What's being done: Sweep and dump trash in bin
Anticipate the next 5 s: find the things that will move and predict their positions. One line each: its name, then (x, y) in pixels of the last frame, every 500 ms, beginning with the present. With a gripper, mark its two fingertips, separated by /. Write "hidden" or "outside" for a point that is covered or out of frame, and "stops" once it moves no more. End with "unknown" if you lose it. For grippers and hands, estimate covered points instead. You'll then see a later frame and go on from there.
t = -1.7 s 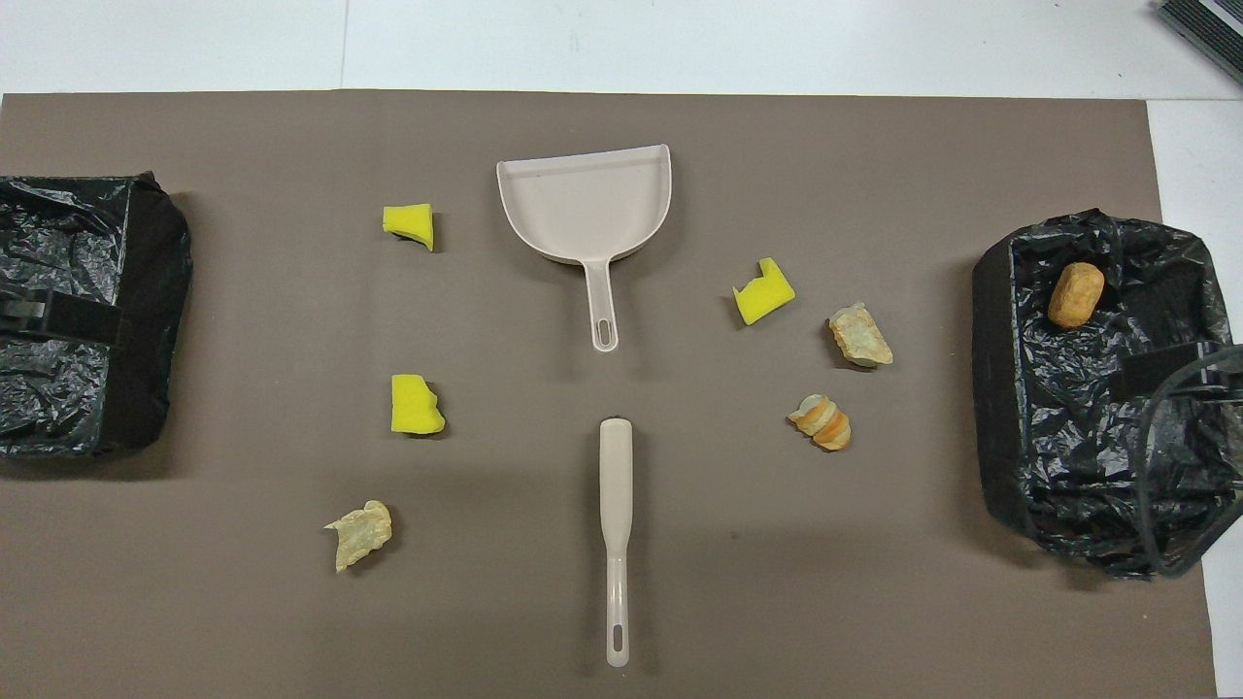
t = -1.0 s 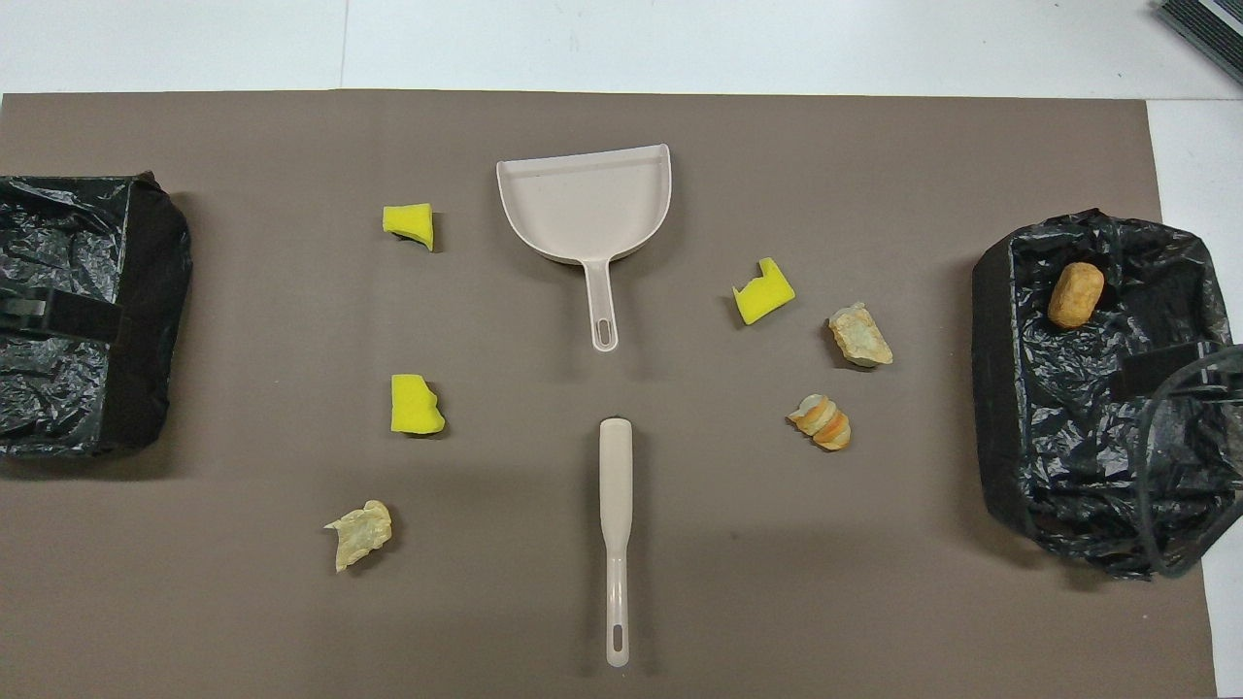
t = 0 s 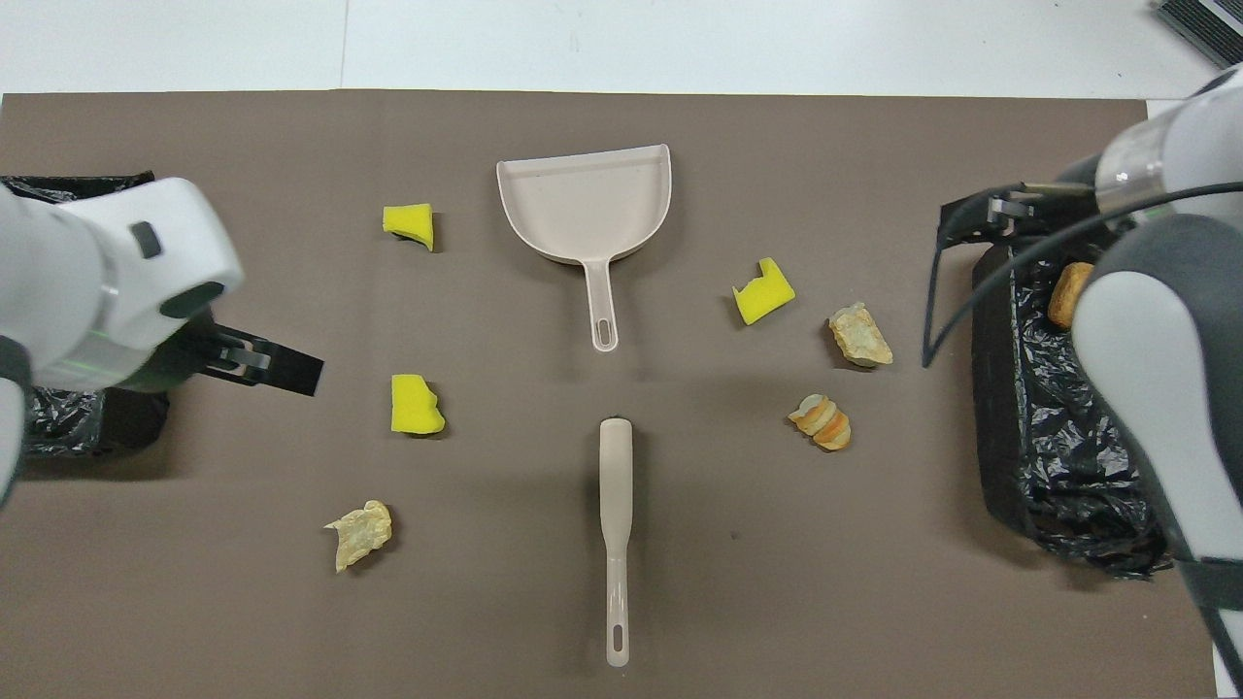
beige dustpan: (587, 214) (587, 214) (587, 214) (587, 214) (587, 214) (587, 214) (589, 215) (594, 218) (616, 262) (641, 328) (624, 370)
beige hand brush: (616, 532) (616, 532) (616, 532) (616, 532) (607, 528) (557, 486) (454, 371) (381, 266) (337, 197) (337, 189) (347, 248)
yellow sponge piece: (410, 223) (410, 223) (410, 223) (410, 223) (410, 223) (410, 223) (410, 223) (410, 223) (410, 223) (410, 223) (410, 270)
robot's left gripper: (309, 376)/(207, 351) (537, 467)/(448, 451) (629, 561)/(551, 547) (646, 593)/(574, 582) (626, 585)/(601, 581) (561, 550)/(540, 545) (392, 415)/(374, 402) (309, 284)/(298, 265) (282, 212)/(273, 193) (285, 204)/(279, 184) (288, 267)/(285, 247)
robot's right gripper: (1029, 245)/(938, 235) (794, 227)/(718, 214) (665, 275)/(593, 267) (646, 281)/(576, 279) (630, 282)/(589, 283) (629, 285)/(584, 287) (611, 300)/(581, 302) (617, 291)/(595, 297) (724, 318)/(704, 334) (754, 373)/(742, 396) (720, 406)/(709, 429)

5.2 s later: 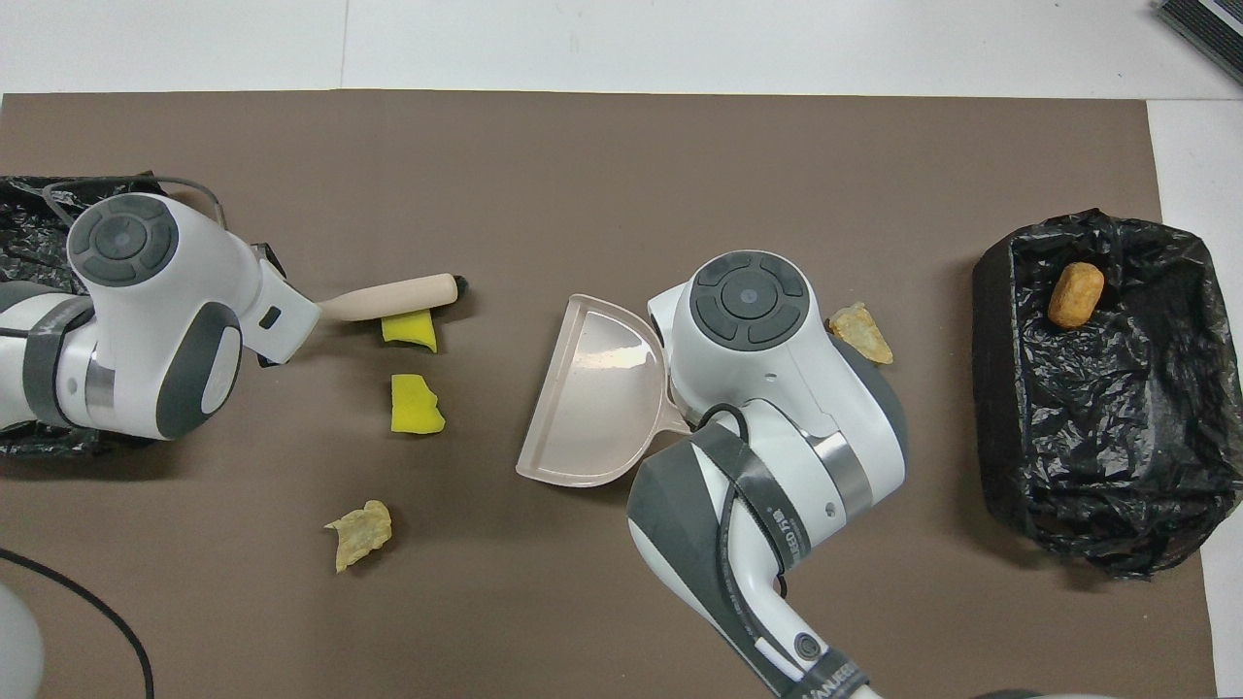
beige dustpan: (604, 394) (606, 407) (575, 419) (573, 432) stops
beige hand brush: (350, 309) (357, 337) (296, 449) (282, 503) (311, 542) (361, 494) (415, 477) (486, 483) (476, 549) (426, 572) (384, 554)
yellow sponge piece: (410, 326) (417, 353) (372, 410) (359, 410) (364, 404) (381, 387) (429, 383) (517, 376) (559, 386) stops
yellow sponge piece: (414, 406) (414, 406) (410, 449) (410, 452) (414, 452) (427, 450) (461, 457) (524, 466) (563, 480) stops
pale torn croissant piece: (361, 534) (361, 534) (361, 534) (361, 534) (370, 530) (397, 518) hidden hidden (398, 493) (400, 492) (415, 484)
robot's left gripper: (287, 327)/(283, 308) (278, 411)/(268, 392) (262, 509)/(240, 500) (291, 553)/(266, 559) (355, 583)/(335, 600) (399, 528)/(381, 543) (447, 519)/(426, 524) (529, 541)/(506, 541) (472, 614)/(447, 614) (376, 667)/(351, 676) (411, 591)/(389, 601)
robot's right gripper: (714, 416)/(705, 440) (701, 422)/(695, 446) (680, 428)/(675, 452) (680, 432)/(677, 457) (682, 434)/(679, 458) (689, 428)/(686, 453) stops

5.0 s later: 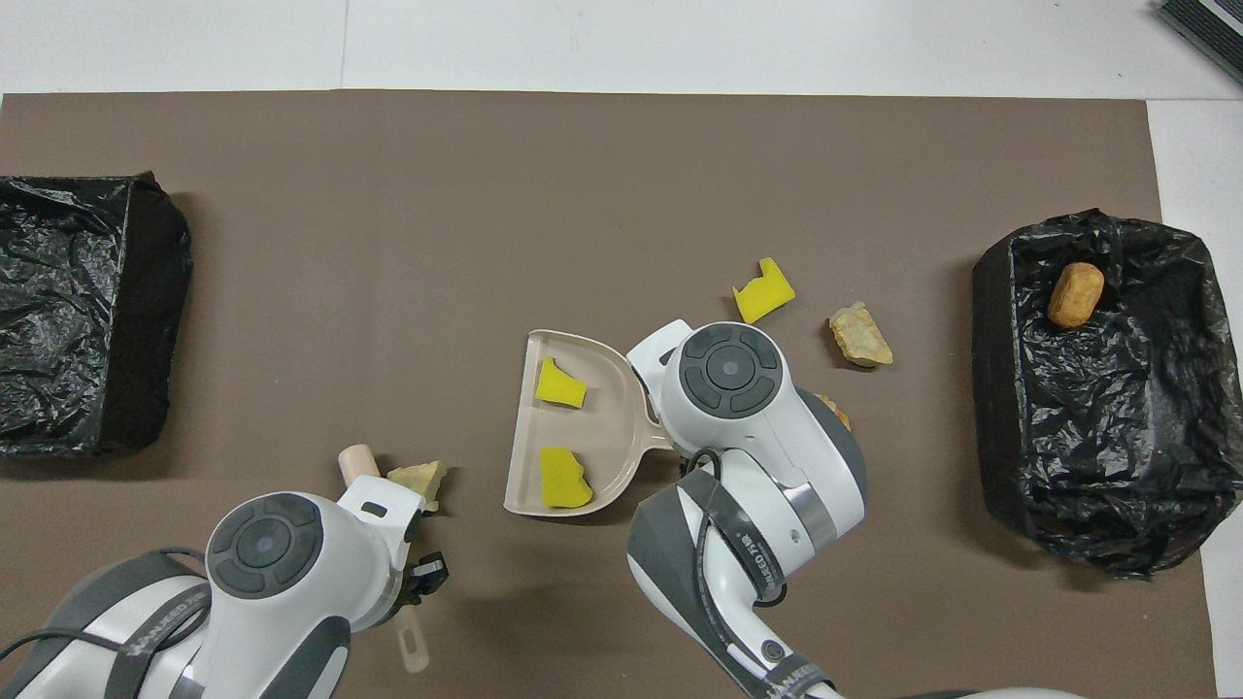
beige dustpan: (581, 427) (603, 405) (604, 404) (607, 402) (631, 385) (694, 341) (936, 338) (1143, 357) (1196, 378) (1190, 379) (1211, 375)
beige hand brush: (383, 553) (469, 488) (541, 485) (556, 477) (513, 485) (539, 541) (569, 577) (571, 575) stops
yellow sponge piece: (559, 386) (576, 366) (579, 363) (581, 362) (604, 345) (667, 298) (905, 295) (1124, 315) (1152, 335) (1083, 349) (1072, 351)
yellow sponge piece: (563, 480) (578, 457) (602, 444) (607, 440) (628, 426) (688, 385) (932, 383) (1166, 395) (1214, 408) (1111, 426) (1090, 435)
pale torn croissant piece: (416, 483) (502, 448) (565, 438) (564, 430) (587, 416) (647, 374) (888, 369) (1110, 388) (1156, 404) (1066, 419) (1050, 421)
robot's left gripper: (414, 586)/(392, 596) (483, 533)/(462, 535) (553, 536)/(531, 536) (577, 538)/(554, 538) (495, 535)/(472, 538) (550, 598)/(528, 600) (583, 634)/(562, 635) (583, 627)/(551, 629) (566, 557)/(489, 561) (440, 413)/(353, 413) (268, 321)/(165, 312)
robot's right gripper: (694, 428)/(691, 451) (711, 411)/(707, 435) (711, 412)/(707, 435) (711, 412)/(707, 435) (740, 398)/(736, 422) (815, 361)/(810, 385) (1062, 364)/(1059, 389) outside outside outside outside

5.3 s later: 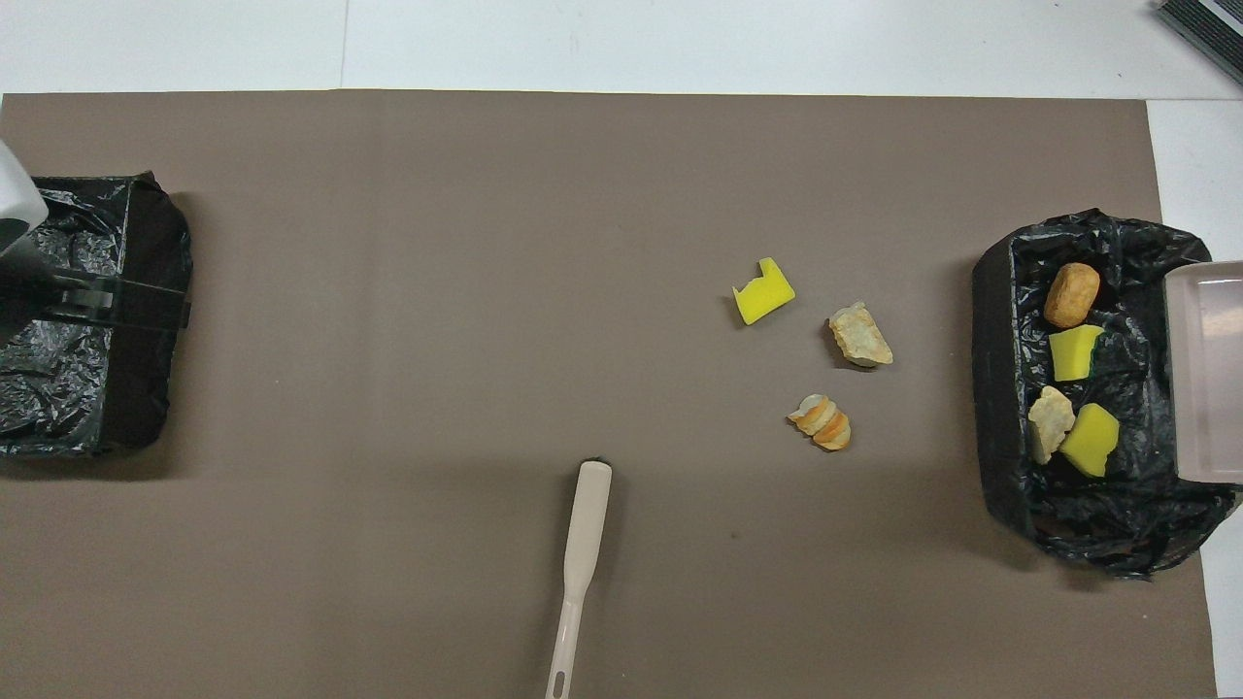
beige dustpan: (1227, 373) (1155, 298) (889, 197) (712, 234) (613, 261) (583, 278) (577, 285) stops
robot's left gripper: (166, 311)/(51, 298) (162, 307)/(46, 293) (166, 310)/(50, 296) (165, 309)/(50, 296) (178, 319)/(64, 303) (181, 322)/(66, 305) (205, 303)/(94, 286) (421, 317)/(335, 289) (575, 357)/(505, 335) (588, 373)/(524, 353) (558, 351)/(534, 343)
robot's right gripper: outside outside (1000, 279)/(977, 301) (720, 320)/(693, 324) (588, 371)/(563, 367) (584, 380)/(557, 378) (609, 423)/(533, 422) (581, 594)/(502, 588) (602, 662)/(527, 653) (591, 652)/(541, 645) (583, 639)/(562, 637)

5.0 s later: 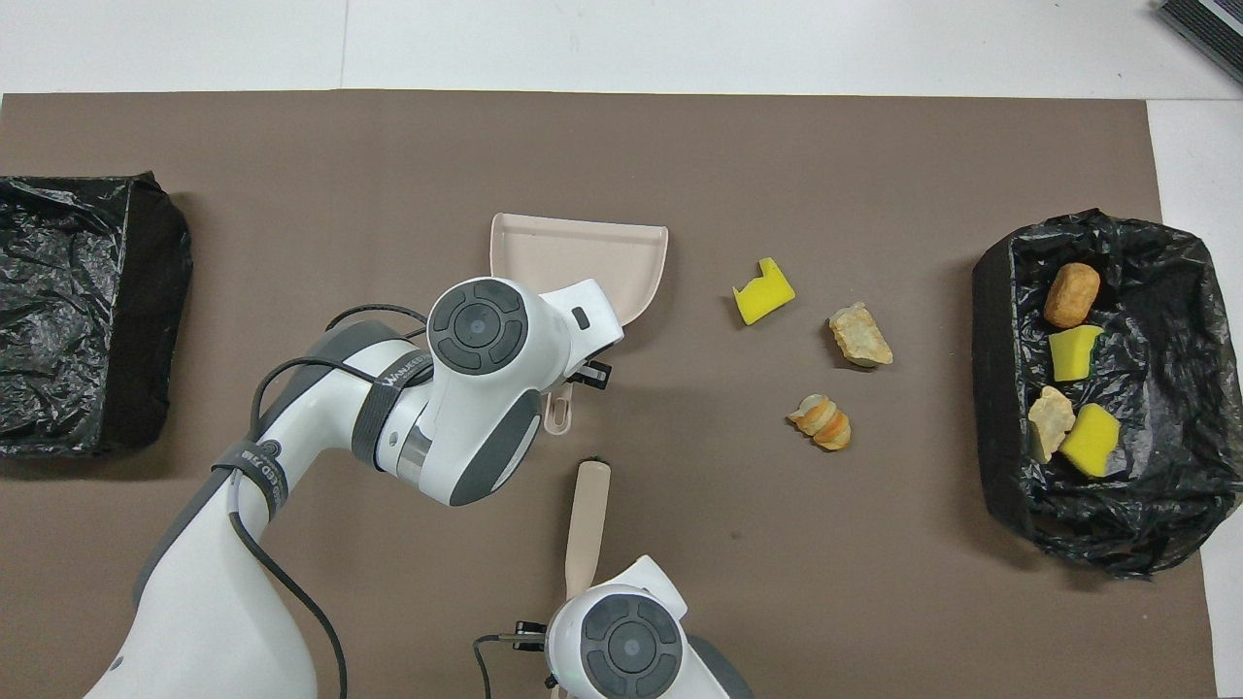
beige dustpan: (575, 284) (541, 275) (551, 300) (564, 308) (578, 332) (590, 353) (589, 353) (584, 350) (588, 356) (591, 367) (590, 383)
beige hand brush: (579, 573) (665, 560) (839, 481) (934, 405) (842, 396) (752, 391) (670, 416) (722, 440) (832, 466) (886, 485) (850, 490)
notched yellow sponge piece: (763, 293) (763, 293) (763, 293) (761, 293) (714, 294) (669, 294) (642, 281) (603, 313) (582, 346) (587, 357) (588, 372)
pale bread chunk: (858, 336) (858, 336) (858, 336) (855, 336) (782, 329) (710, 322) (639, 324) (607, 365) (594, 404) (597, 415) (596, 431)
orange striped croissant piece: (821, 421) (821, 421) (821, 421) (821, 421) hidden hidden hidden hidden (821, 421) (821, 421) (780, 418)
robot's left gripper: (555, 350)/(532, 341) (471, 332)/(455, 312) (457, 328)/(452, 303) (469, 331)/(464, 307) (488, 353)/(484, 329) (486, 375)/(482, 351) (479, 373)/(476, 349) (479, 375)/(474, 351) (484, 382)/(479, 358) (489, 401)/(484, 377) (484, 419)/(479, 395)
robot's right gripper: (583, 639)/(563, 638) (672, 640)/(650, 639) (874, 546)/(851, 549) (972, 454)/(951, 461) (881, 425)/(862, 431) (773, 446)/(754, 451) (677, 478)/(659, 479) (650, 519)/(630, 521) (853, 527)/(831, 530) (938, 554)/(916, 556) (830, 538)/(811, 540)

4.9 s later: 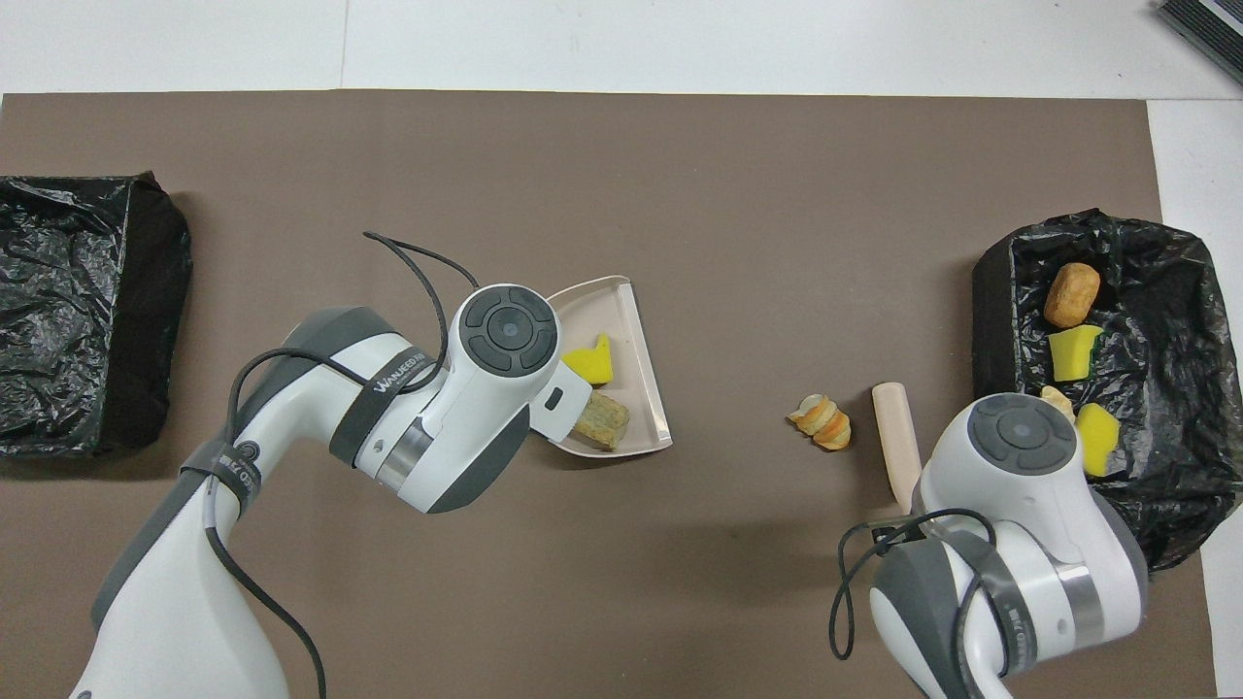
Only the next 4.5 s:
beige dustpan: (592, 373) (584, 396) (570, 388) (537, 366) (472, 330) (257, 248) (29, 223) (13, 273) (2, 349) hidden
beige hand brush: (909, 497) (723, 486) (654, 492) (677, 488) (707, 496) (648, 534) (614, 553) stops
notched yellow sponge piece: (588, 363) (581, 385) (557, 377) (515, 353) (447, 320) (276, 252) hidden hidden hidden (35, 311)
pale bread chunk: (598, 421) (589, 447) (569, 441) (526, 414) (458, 380) (250, 309) (12, 289) hidden hidden (2, 361)
orange striped croissant piece: (821, 421) (679, 414) (601, 405) (566, 382) (505, 347) (292, 266) (27, 245) (8, 254) hidden (89, 340)
robot's left gripper: (484, 414)/(479, 390) (477, 425)/(472, 400) (474, 420)/(470, 395) (424, 379)/(422, 354) (257, 318)/(251, 291) outside outside outside outside outside
robot's right gripper: (865, 543)/(845, 545) (719, 548)/(701, 549) (635, 558)/(617, 557) (706, 566)/(685, 568) (707, 595)/(683, 595) (638, 627)/(616, 627) (631, 623)/(610, 624) (630, 611)/(609, 612) (645, 599)/(585, 601) (725, 478)/(650, 482)

